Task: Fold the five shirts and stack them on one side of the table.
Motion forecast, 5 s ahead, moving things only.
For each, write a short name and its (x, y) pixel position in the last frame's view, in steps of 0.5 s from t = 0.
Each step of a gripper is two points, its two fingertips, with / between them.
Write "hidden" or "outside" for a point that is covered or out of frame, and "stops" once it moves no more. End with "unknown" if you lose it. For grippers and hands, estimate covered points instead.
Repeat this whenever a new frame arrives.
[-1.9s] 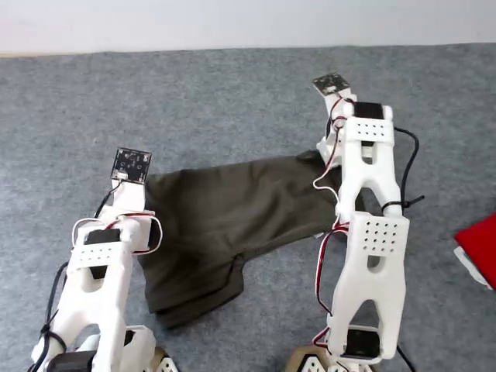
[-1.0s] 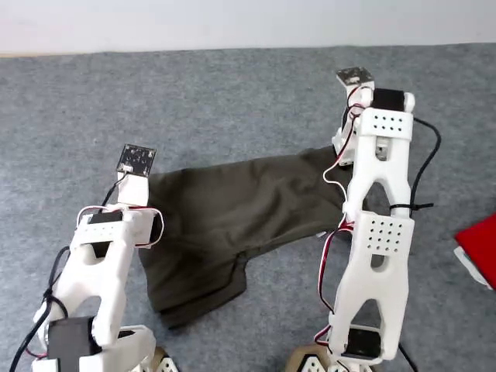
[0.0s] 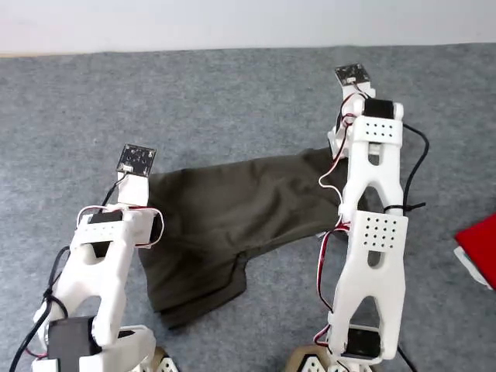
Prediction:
right gripper: (341, 160)/(358, 157) (344, 154)/(355, 152) (348, 153)/(356, 152) (357, 179)/(370, 179) (366, 206)/(383, 205) (369, 221)/(388, 221) (363, 226)/(372, 226) (353, 202)/(360, 202) (339, 174)/(346, 172) (344, 136)/(350, 134) (361, 162)/(367, 161)

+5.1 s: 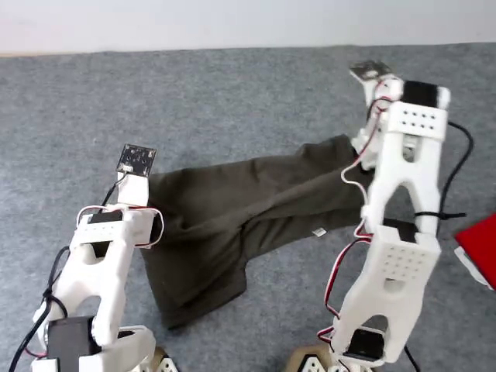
left gripper: (140, 219)/(146, 220) (140, 219)/(146, 220) (141, 219)/(149, 220) (142, 213)/(159, 217) (120, 203)/(135, 205) (36, 236)/(46, 232) (24, 261)/(33, 255) (13, 286)/(20, 278) (13, 289)/(20, 281) (17, 286)/(23, 278) (22, 280)/(28, 272)
right gripper: (364, 167)/(370, 166) (370, 188)/(378, 187) (377, 200)/(388, 199) (385, 191)/(402, 188) (359, 222)/(375, 214) (298, 233)/(306, 220) (263, 250)/(267, 235) (228, 266)/(227, 250) (218, 270)/(216, 252) (215, 271)/(212, 252) (209, 276)/(205, 256)

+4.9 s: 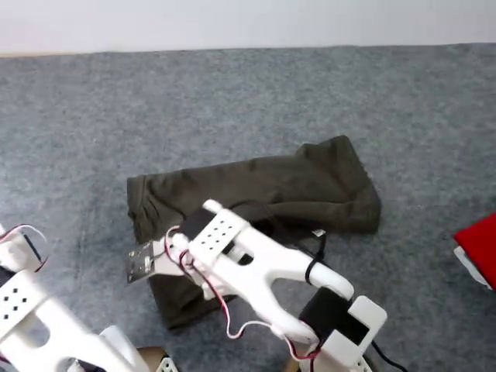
right gripper: (212, 277)/(207, 257) (201, 274)/(198, 254) (202, 273)/(200, 259) (204, 271)/(202, 264) (201, 270)/(199, 264) (198, 286)/(196, 280) (205, 296)/(199, 281) (206, 291)/(202, 273) (207, 295)/(204, 279) (202, 302)/(200, 290) (198, 293)/(196, 284)

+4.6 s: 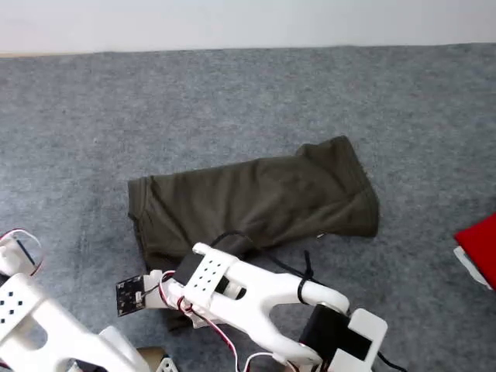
dark olive shirt: (246, 220) (246, 219) (247, 218) (248, 215) (251, 211) (253, 207) stops
right gripper: (201, 303)/(199, 292) (197, 290)/(196, 282) (193, 278)/(192, 271) (194, 252)/(195, 246) (199, 217)/(201, 211) (203, 187)/(206, 180) (193, 215)/(195, 199) (180, 212)/(182, 199) (172, 193)/(174, 183) (186, 216)/(187, 199) (185, 241)/(183, 226)

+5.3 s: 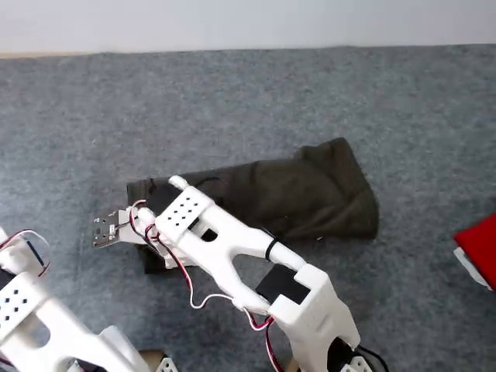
left gripper: (24, 284)/(30, 277) (24, 284)/(30, 277) (24, 284)/(30, 277) (24, 284)/(30, 277) (24, 284)/(30, 277) (28, 267)/(35, 262) (31, 250)/(40, 246) (32, 246)/(40, 244) stops
right gripper: (177, 252)/(174, 240) (178, 231)/(178, 225) (193, 203)/(195, 197) (205, 220)/(206, 207) (223, 212)/(227, 199) (258, 194)/(266, 183) (292, 176)/(305, 167) (312, 176)/(330, 171) (323, 181)/(340, 180) (327, 188)/(337, 188) (333, 186)/(341, 187)

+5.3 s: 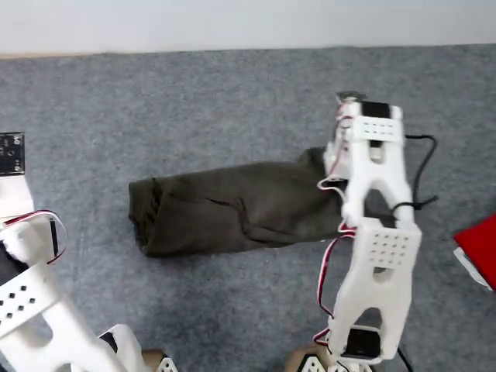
dark olive shirt: (260, 206) (299, 206) (289, 206) (262, 206) (248, 208) (239, 209) (239, 209) (239, 210) (239, 211) stops
left gripper: (33, 243)/(41, 242) (33, 244)/(42, 242) (35, 245)/(43, 243) (35, 245)/(43, 243) (35, 245)/(43, 243) (35, 245)/(43, 243) (35, 245)/(43, 243) (35, 245)/(43, 243) (35, 245)/(43, 243) (28, 250)/(36, 248) (17, 259)/(26, 256)
right gripper: (337, 185)/(343, 186) (374, 189)/(380, 190) (334, 183)/(340, 181) (265, 183)/(270, 180) (227, 192)/(231, 188) (209, 195)/(214, 189) (223, 192)/(231, 182) (217, 210)/(225, 197) (205, 231)/(208, 218) (199, 235)/(201, 224) (172, 260)/(173, 249)

